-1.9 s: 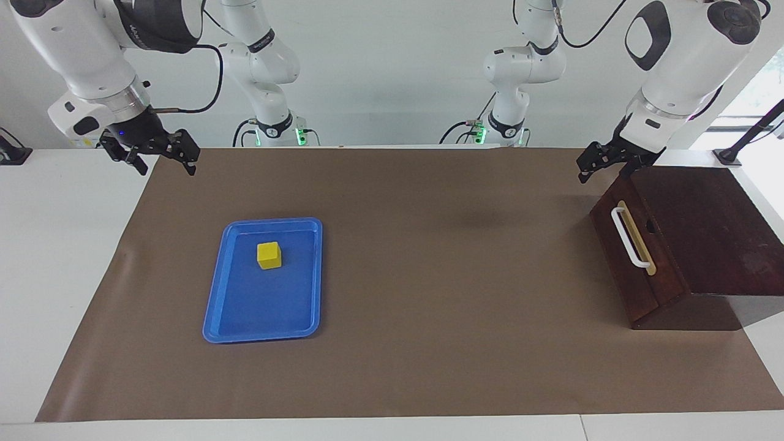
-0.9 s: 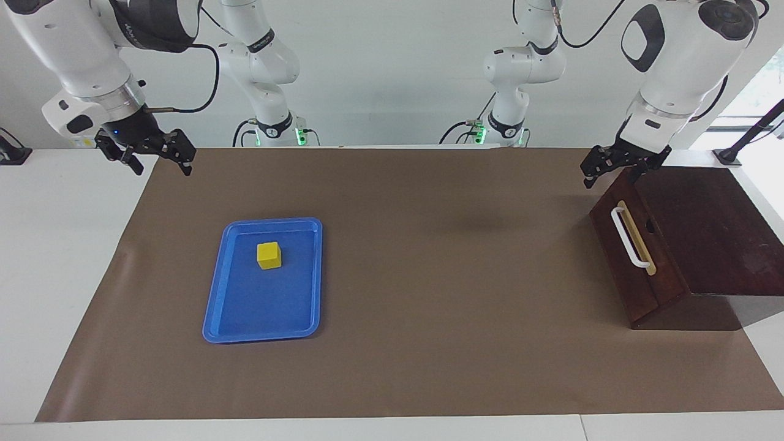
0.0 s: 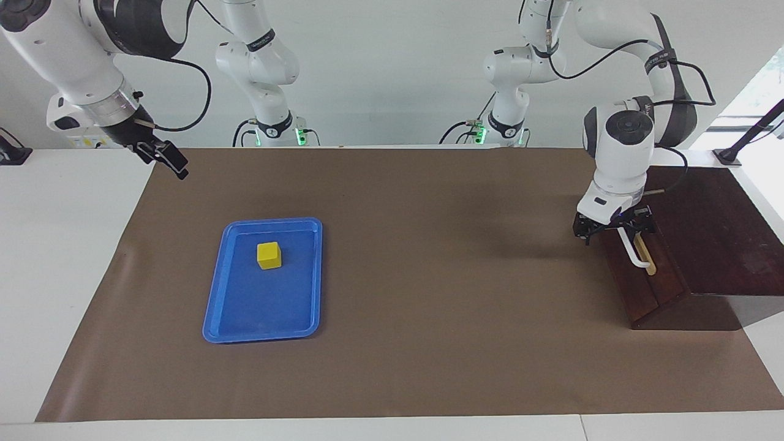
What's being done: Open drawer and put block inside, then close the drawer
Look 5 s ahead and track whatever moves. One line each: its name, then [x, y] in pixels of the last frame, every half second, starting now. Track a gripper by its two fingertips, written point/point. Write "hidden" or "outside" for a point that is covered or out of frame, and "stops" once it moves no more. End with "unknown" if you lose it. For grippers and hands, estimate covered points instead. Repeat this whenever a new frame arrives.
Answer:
wooden drawer with white handle: [677, 240] [677, 240] [667, 240] [637, 240] [610, 240] stops
robot's left gripper: [590, 242]/[630, 238] [600, 246]/[641, 242] [587, 248]/[626, 246] [543, 247]/[582, 246] [520, 243]/[558, 243] [517, 241]/[554, 240] [524, 236]/[564, 234] [526, 219]/[561, 207] [529, 215]/[546, 190] [522, 215]/[529, 186] [526, 217]/[525, 186]
robot's right gripper: [151, 161]/[183, 175] [190, 161]/[209, 183] [220, 192]/[225, 220] [232, 222]/[233, 251] [245, 232]/[248, 262] [248, 242]/[250, 271] [260, 242]/[263, 271] [261, 243]/[265, 271] [264, 245]/[267, 268] [265, 249]/[268, 265] [266, 254]/[270, 270]

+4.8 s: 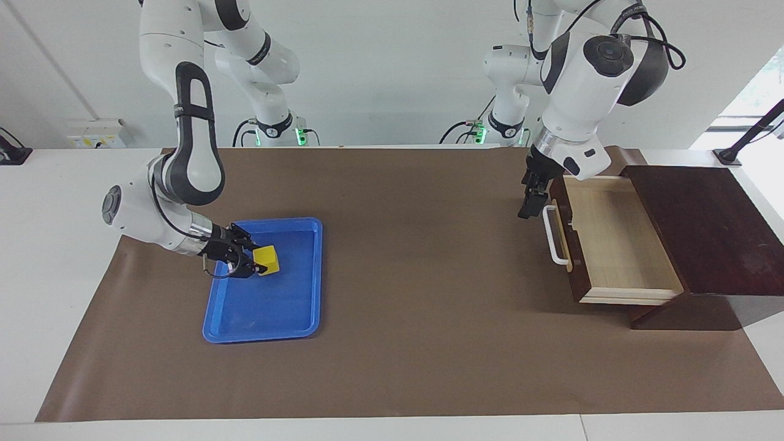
yellow block: [266, 260] [309, 254] [370, 239] [404, 231] [412, 229] [411, 231] [411, 230] [412, 229] [412, 228] [420, 225] [482, 216]
robot's left gripper: [524, 216]/[527, 185] [526, 219]/[519, 187] [506, 218]/[494, 187] [460, 214]/[446, 184] [435, 238]/[420, 208] [416, 239]/[406, 209] [419, 240]/[409, 210] [422, 241]/[412, 213] [422, 239]/[416, 221] [422, 239]/[416, 221] [507, 224]/[499, 204]
robot's right gripper: [263, 253]/[265, 269] [298, 249]/[302, 266] [365, 232]/[369, 250] [405, 221]/[408, 239] [407, 220]/[409, 239] [406, 221]/[408, 240] [407, 221]/[409, 240] [407, 220]/[410, 239] [407, 218]/[410, 237] [406, 214]/[409, 241] [402, 212]/[406, 245]

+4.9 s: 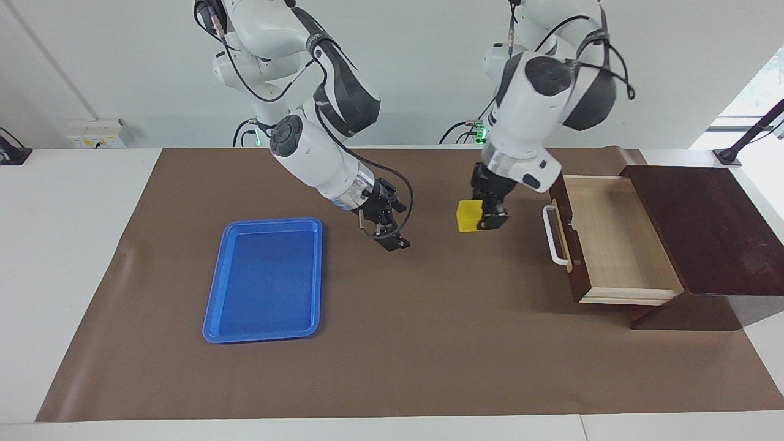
yellow block: [470, 216] [539, 219] [608, 223] [597, 224] [598, 224] [614, 225] [630, 225] hidden hidden hidden hidden
wooden drawer with white handle: [604, 240] [604, 240] [604, 240] [604, 240] [604, 240] [621, 240] [639, 240] [672, 240] stops
robot's left gripper: [480, 229]/[473, 209] [598, 218]/[588, 198] [618, 236]/[611, 218] [609, 237]/[601, 215] [571, 232]/[565, 201] [562, 244]/[557, 214] [606, 245]/[594, 215] [644, 242]/[632, 213] [633, 235]/[628, 205] [589, 190]/[609, 167] [580, 195]/[615, 183]
robot's right gripper: [403, 212]/[406, 245] [383, 216]/[384, 250] [321, 217]/[324, 251] [267, 211]/[282, 238] [195, 195]/[230, 205] [146, 163]/[193, 161] [150, 169]/[196, 168] stops

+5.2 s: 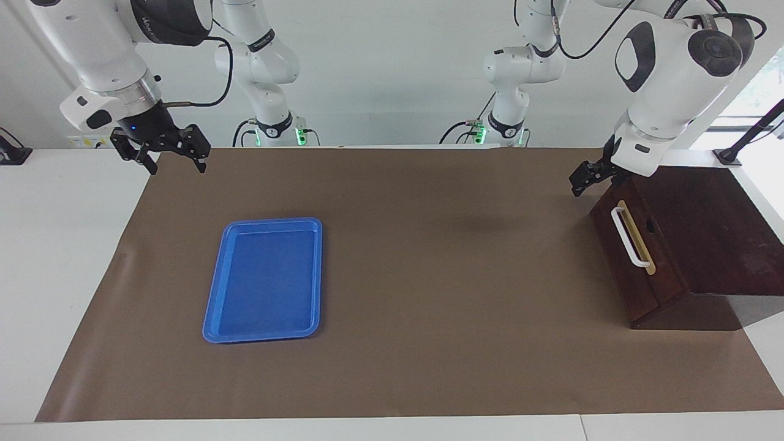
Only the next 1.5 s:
robot's left gripper: [578, 193]/[614, 183] [577, 184]/[615, 177] [571, 176]/[611, 174] [582, 175]/[623, 175]

